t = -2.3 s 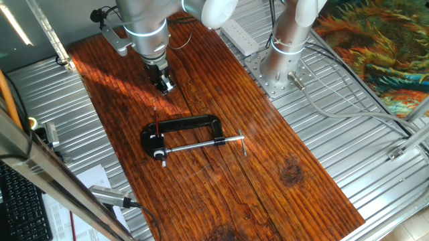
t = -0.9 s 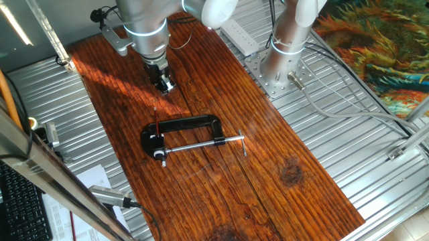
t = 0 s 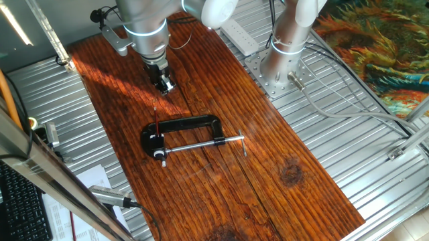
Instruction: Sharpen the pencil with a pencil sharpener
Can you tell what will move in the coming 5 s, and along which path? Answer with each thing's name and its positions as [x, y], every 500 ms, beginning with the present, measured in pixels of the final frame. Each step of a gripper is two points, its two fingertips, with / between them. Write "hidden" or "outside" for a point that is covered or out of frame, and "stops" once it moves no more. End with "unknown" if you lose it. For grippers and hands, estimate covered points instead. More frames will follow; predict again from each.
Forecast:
gripper: [163, 93]/[163, 93] [163, 93]/[163, 93] [163, 93]/[163, 93] [162, 93]/[162, 93] [162, 93]/[162, 93] [162, 93]/[162, 93] [160, 94]/[160, 94] [152, 99]/[152, 99] [141, 119]/[141, 119] [139, 136]/[139, 136] [150, 155]/[150, 155]

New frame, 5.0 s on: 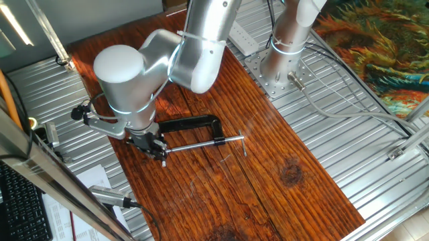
gripper: [152, 156]/[152, 156] [140, 146]/[140, 146] [142, 147]/[142, 147] [147, 151]/[147, 151] [147, 151]/[147, 151] [150, 147]/[150, 147] [153, 158]/[153, 158] [152, 163]/[149, 163] [155, 164]/[150, 164] [160, 167]/[154, 168] [162, 166]/[156, 167]

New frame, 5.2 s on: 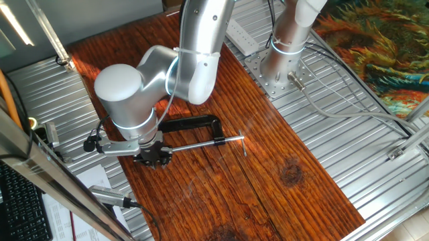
gripper: [162, 167]/[156, 167] [164, 167]/[158, 167] [167, 166]/[161, 167] [168, 166]/[162, 166] [168, 166]/[163, 166] [167, 166]/[164, 167] [166, 168]/[163, 168] [163, 168]/[160, 168] [160, 168]/[157, 168] [157, 168]/[154, 168] [152, 168]/[150, 169]

